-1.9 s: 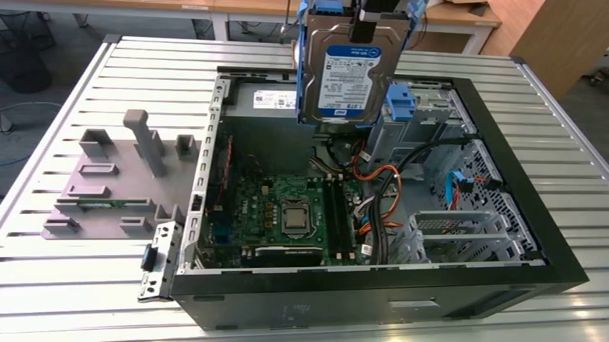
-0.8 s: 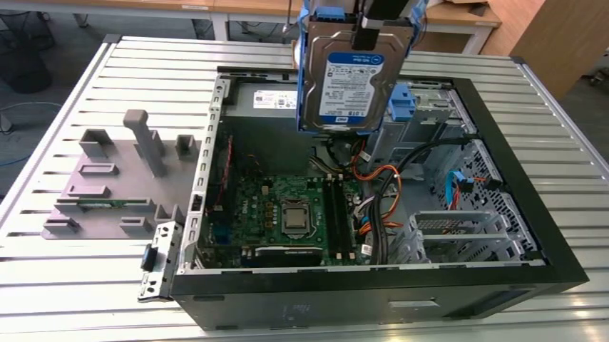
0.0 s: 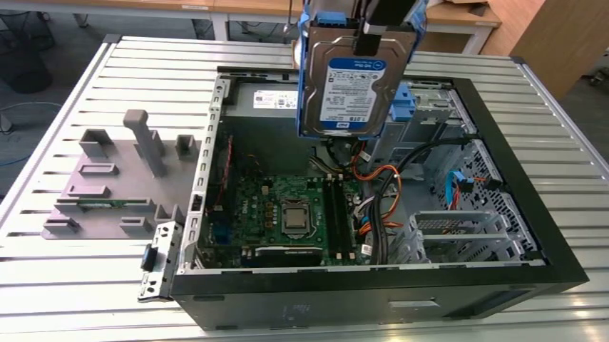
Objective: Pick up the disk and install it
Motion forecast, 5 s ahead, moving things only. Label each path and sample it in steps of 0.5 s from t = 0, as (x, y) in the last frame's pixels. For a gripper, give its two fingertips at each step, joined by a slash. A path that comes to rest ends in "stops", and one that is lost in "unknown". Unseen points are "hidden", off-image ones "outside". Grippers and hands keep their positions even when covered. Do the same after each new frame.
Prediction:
hard disk in blue caddy: (351, 79) (352, 82) (354, 85) (355, 88) (357, 93) (358, 98) (360, 103) (362, 107) (365, 112) (369, 116) (373, 121)
gripper: (357, 40)/(360, 55) (358, 43)/(361, 58) (358, 46)/(362, 62) (359, 50)/(363, 65) (360, 54)/(364, 70) (362, 59)/(365, 75) (363, 64)/(367, 81) (365, 70)/(369, 88) (366, 73)/(371, 92) (370, 77)/(375, 96) (376, 82)/(380, 101)

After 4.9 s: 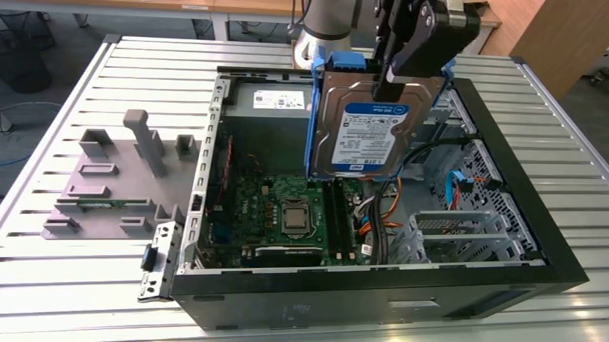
hard disk in blue caddy: (372, 120) (377, 126) (382, 132) (386, 138) (392, 143) (396, 149) (401, 155) (406, 162) (410, 167) (414, 170) (417, 171)
gripper: (375, 81)/(379, 100) (380, 87)/(385, 107) (385, 93)/(390, 113) (390, 99)/(395, 120) (395, 105)/(401, 126) (401, 111)/(406, 133) (406, 118)/(412, 140) (411, 124)/(417, 147) (416, 130)/(423, 153) (423, 134)/(430, 157) (426, 134)/(433, 158)

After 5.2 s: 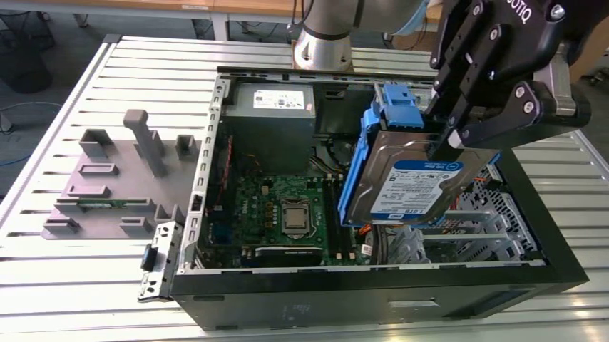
hard disk in blue caddy: (419, 171) (426, 171) (434, 172) (441, 172) (452, 173) (463, 173) (472, 174) (481, 175) (488, 175) (494, 176) (500, 176)
gripper: (426, 134)/(433, 158) (428, 134)/(435, 158) (437, 134)/(445, 158) (450, 135)/(458, 158) (463, 135)/(472, 159) (476, 136)/(486, 159) (485, 137)/(496, 160) (495, 137)/(506, 161) (508, 139)/(519, 162) (520, 140)/(531, 163) (524, 140)/(536, 163)

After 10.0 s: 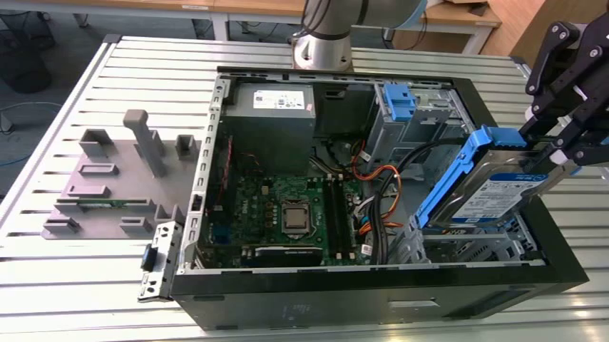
hard disk in blue caddy: (499, 183) (499, 183) (499, 184) (499, 184) (496, 188) (494, 189) (494, 190) (492, 191) (490, 194) (487, 198) (483, 202)
gripper: (516, 149)/(528, 171) (517, 150)/(529, 171) (518, 150)/(529, 172) (517, 151)/(529, 172) (514, 154)/(525, 175) (512, 156)/(523, 177) (511, 156)/(522, 178) (510, 157)/(521, 178) (507, 160)/(518, 181) (502, 166)/(512, 187) (498, 170)/(508, 191)

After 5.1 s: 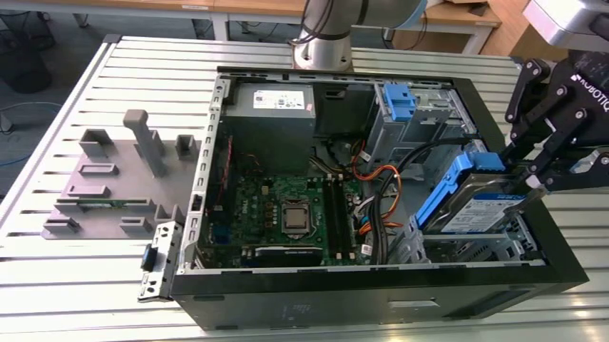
hard disk in blue caddy: (482, 203) (481, 205) (478, 208) (475, 212) (471, 216) (468, 219) (464, 224) (457, 232) (453, 238) (450, 241) (448, 244)
gripper: (498, 170)/(508, 191) (497, 171)/(507, 192) (493, 176)/(502, 197) (488, 181)/(497, 202) (484, 186)/(492, 206) (480, 191)/(488, 211) (476, 195)/(484, 215) (476, 195)/(484, 215) (475, 192)/(486, 217) (474, 193)/(484, 219) (471, 196)/(481, 222)

